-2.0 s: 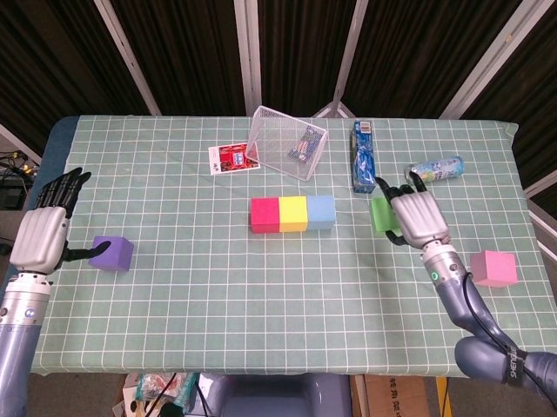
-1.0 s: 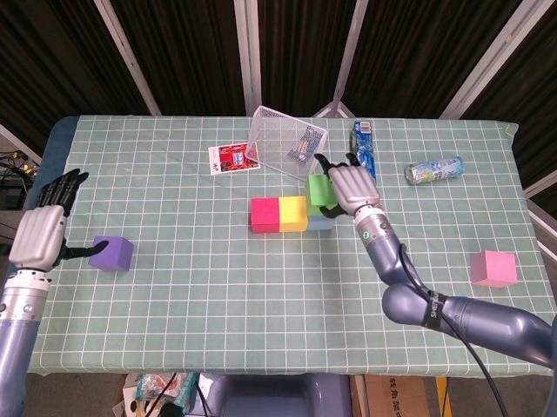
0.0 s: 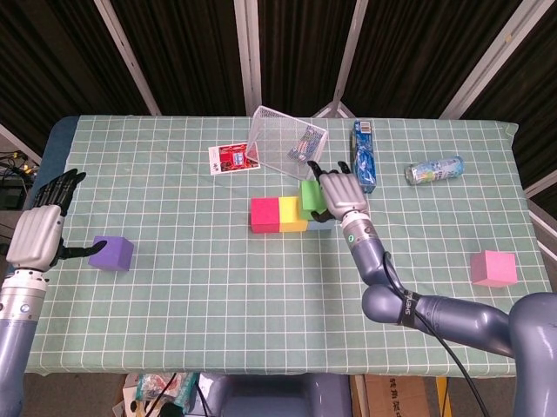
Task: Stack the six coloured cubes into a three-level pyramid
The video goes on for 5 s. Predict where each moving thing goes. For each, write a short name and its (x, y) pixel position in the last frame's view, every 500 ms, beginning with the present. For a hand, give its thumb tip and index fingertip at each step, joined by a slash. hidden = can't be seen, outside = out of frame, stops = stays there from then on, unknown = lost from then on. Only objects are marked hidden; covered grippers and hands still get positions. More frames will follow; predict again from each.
right robot hand: (312, 212)/(308, 162) (309, 215)/(305, 165) (307, 215)/(304, 165) (306, 216)/(303, 166) (305, 216)/(302, 166) (305, 216)/(302, 166) (306, 216)/(301, 166) (307, 217)/(302, 168) (308, 221)/(302, 172) (330, 225)/(324, 174) (389, 236)/(392, 182)

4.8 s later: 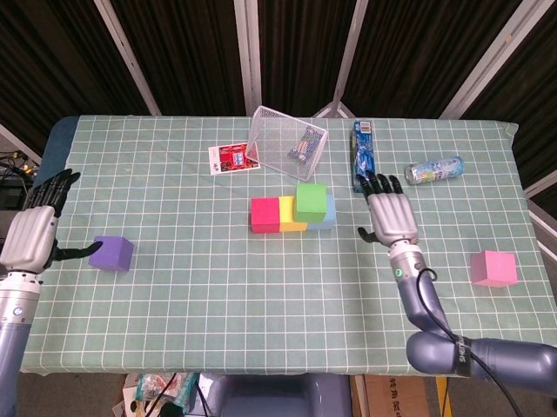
purple cube: (111, 253) (111, 253) (111, 253) (111, 253) (111, 253) (111, 253) (111, 253) (111, 253) (114, 250) (119, 244) (158, 212)
left robot hand: (102, 242)/(79, 174) (106, 247)/(88, 180) (105, 247)/(84, 183) (105, 254)/(90, 192) (104, 255)/(88, 194) (95, 255)/(78, 193) (90, 269)/(82, 209) (93, 274)/(96, 218) (102, 269)/(109, 216) (112, 259)/(117, 210) (151, 227)/(157, 175)
right robot hand: (359, 228)/(357, 175) (433, 248)/(446, 193) (460, 263)/(478, 209) (463, 264)/(483, 211) (457, 268)/(476, 213) (452, 271)/(470, 217) (450, 271)/(468, 218) (449, 273)/(465, 220) (446, 274)/(463, 221) stops

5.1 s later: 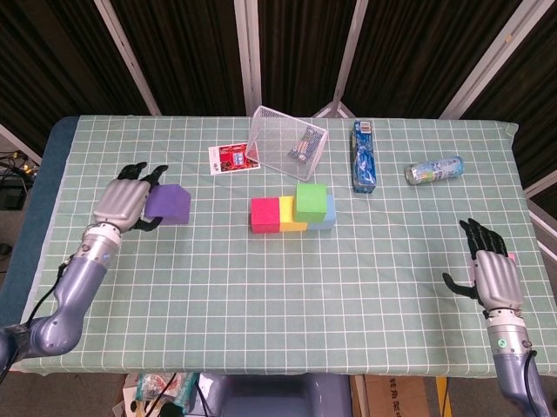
purple cube: (167, 204) (233, 194) (258, 197) (272, 199) (274, 200) (275, 201) (278, 202) (281, 203) (283, 205) stops
left robot hand: (160, 219)/(167, 167) (226, 206)/(234, 156) (254, 208)/(259, 160) (269, 210)/(274, 162) (272, 211)/(277, 163) (273, 212)/(278, 164) (277, 213)/(282, 165) (279, 214)/(285, 166) (281, 215)/(287, 167) stops

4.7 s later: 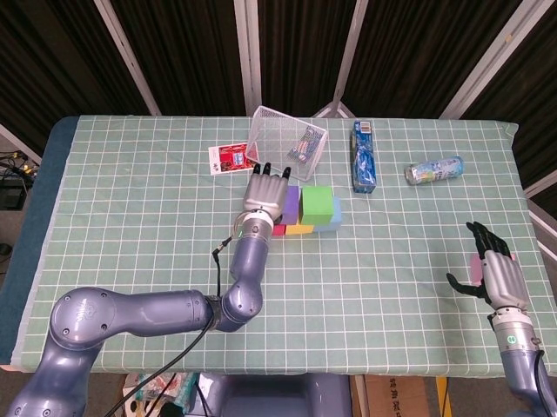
left robot hand: (281, 216)/(288, 168) (282, 218)/(290, 169) (284, 219)/(291, 170) (283, 221)/(291, 171) (280, 224)/(289, 170) (288, 225)/(298, 169) (295, 223)/(306, 171) (299, 223)/(311, 172) stops

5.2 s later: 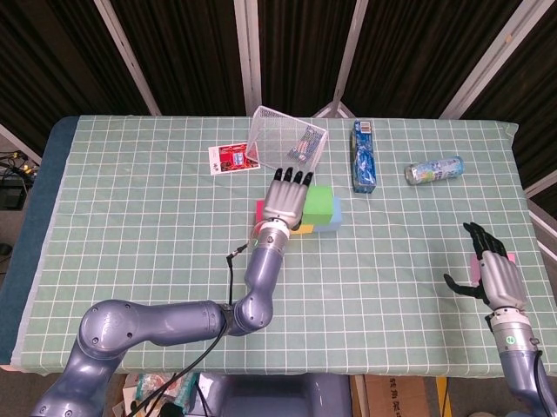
left robot hand: (299, 225)/(311, 173) (296, 232)/(309, 175) (267, 222)/(281, 165) (238, 210)/(249, 154) (234, 211)/(243, 158) (223, 220)/(232, 169) (216, 235)/(226, 187) (225, 251)/(236, 204) (237, 259)/(250, 213) (243, 261)/(256, 215) (241, 259)/(255, 213)

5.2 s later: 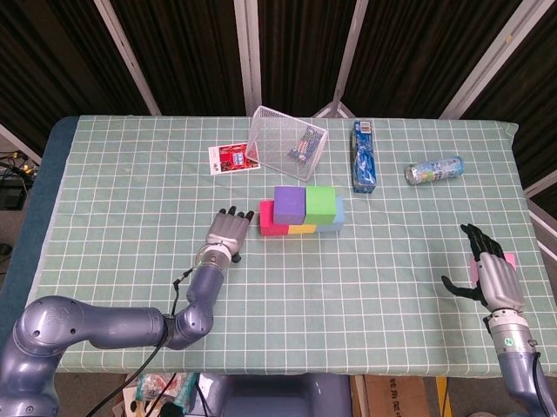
pink cube: (493, 268) (493, 268) (493, 268) (493, 268) (493, 268) (493, 268) (491, 267) (475, 246) (431, 204) (373, 180) (336, 179)
left robot hand: (238, 258)/(252, 212) (231, 252)/(244, 203) (184, 251)/(185, 191) (136, 255)/(124, 188) (119, 261)/(103, 192) (117, 262)/(101, 193) (117, 261)/(102, 192) (115, 260)/(98, 191) (109, 258)/(89, 188) (105, 257)/(84, 186) (103, 256)/(82, 185)
right robot hand: (442, 277)/(461, 226) (444, 277)/(463, 225) (457, 281)/(476, 230) (481, 286)/(499, 237) (491, 289)/(504, 240) (491, 289)/(501, 241) (487, 283)/(498, 236) (472, 262)/(482, 211) (433, 222)/(433, 164) (375, 198)/(369, 138) (334, 198)/(336, 138)

